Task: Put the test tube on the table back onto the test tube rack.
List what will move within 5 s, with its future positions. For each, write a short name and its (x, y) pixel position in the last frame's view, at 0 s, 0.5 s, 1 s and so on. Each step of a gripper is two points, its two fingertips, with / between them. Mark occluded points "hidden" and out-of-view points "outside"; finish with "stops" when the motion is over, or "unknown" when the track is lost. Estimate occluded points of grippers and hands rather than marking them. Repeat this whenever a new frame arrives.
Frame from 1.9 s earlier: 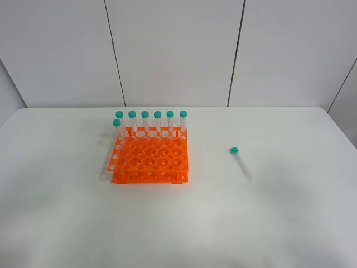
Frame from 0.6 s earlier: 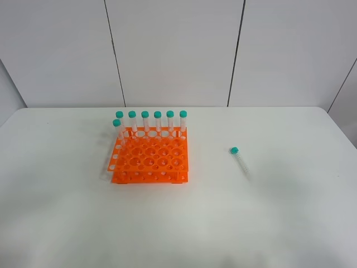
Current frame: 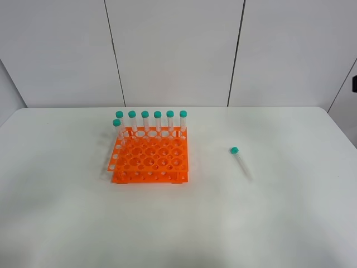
clear test tube with teal cap: (242, 163) (242, 163) (242, 163) (242, 163) (242, 163) (242, 163) (243, 163) (244, 164) (229, 145) (208, 119) (178, 97)
right gripper: outside (264, 135)/(273, 132) (254, 148)/(263, 144) (246, 166)/(256, 161) (245, 173)/(255, 167) (244, 173)/(253, 169) (245, 174)/(252, 170) (246, 175)/(252, 172) (232, 158)/(237, 154) (212, 133)/(216, 130) (184, 112)/(187, 109)

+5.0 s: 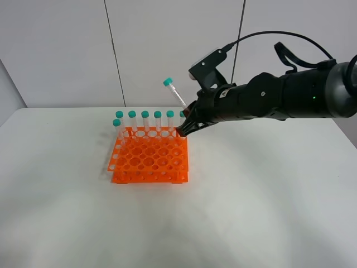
clear test tube with teal cap: (178, 97) (138, 92) (100, 93) (84, 117) (97, 119) (104, 115) (100, 112) stops
left gripper: outside outside outside outside outside outside outside (74, 116)/(68, 113) (89, 97)/(83, 95) (97, 89)/(91, 87) (100, 86)/(95, 85)
right gripper: (184, 112)/(187, 109) (143, 111)/(149, 106) (105, 115)/(113, 109) (91, 139)/(100, 130) (104, 140)/(113, 132) (110, 137)/(119, 129) (106, 135)/(115, 126) (105, 135)/(114, 126) (105, 135)/(114, 127) (105, 136)/(114, 127) (105, 132)/(113, 124)

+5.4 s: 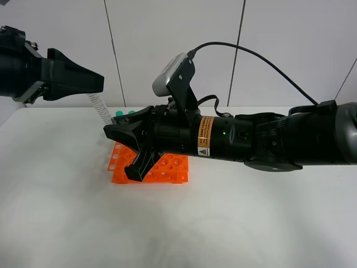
left gripper: (103, 84)/(98, 83) (101, 84)/(97, 83) (101, 85)/(98, 83) (100, 80)/(98, 78) (100, 75)/(97, 74) (100, 76)/(97, 75) (100, 76)/(97, 75) (100, 76)/(97, 75) (100, 76)/(97, 75) (100, 78)/(98, 76) (101, 79)/(98, 78)
right gripper: (104, 129)/(113, 121) (103, 129)/(112, 121) (103, 131)/(112, 122) (103, 138)/(112, 127) (115, 140)/(124, 128) (151, 129)/(160, 119) (188, 118)/(198, 111) (235, 121)/(244, 116) (278, 123)/(287, 121) outside outside

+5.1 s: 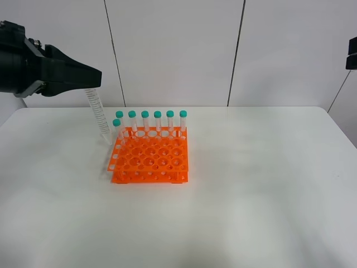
clear test tube with teal cap: (98, 112) (98, 112) (98, 113) (98, 113) (98, 117) (98, 119) (98, 120) (98, 119) (92, 117) (100, 118) (120, 120)
left gripper: (101, 79)/(98, 78) (101, 80)/(98, 79) (101, 80)/(98, 79) (101, 81)/(98, 80) (102, 85)/(99, 84) (103, 88)/(100, 86) (103, 89)/(100, 87) (102, 87)/(99, 85) (97, 89)/(94, 87) (104, 95)/(102, 92) (124, 102)/(122, 97)

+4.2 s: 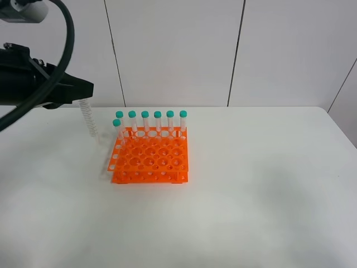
clear test tube with teal cap: (88, 117) (108, 119) (126, 120) (134, 121) (135, 125) (133, 128) (133, 132) (133, 137) stops
left gripper: (93, 91)/(90, 89) (112, 98)/(110, 94) (130, 102)/(128, 98) (138, 104)/(136, 99) (138, 109)/(137, 104) (136, 113)/(134, 109) (136, 117)/(134, 113) (136, 122)/(135, 117) (136, 124)/(135, 119) stops

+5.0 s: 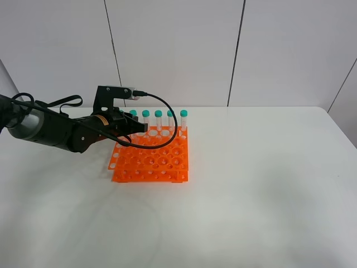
left gripper: (137, 125)/(136, 120) (137, 127)/(130, 121) (138, 130)/(124, 122) (137, 130)/(123, 123) (136, 127)/(122, 119) (132, 124)/(117, 116) (123, 114)/(109, 107) (106, 109)/(91, 103) (75, 103)/(59, 97) (45, 96)/(28, 91) (44, 106)/(26, 102)

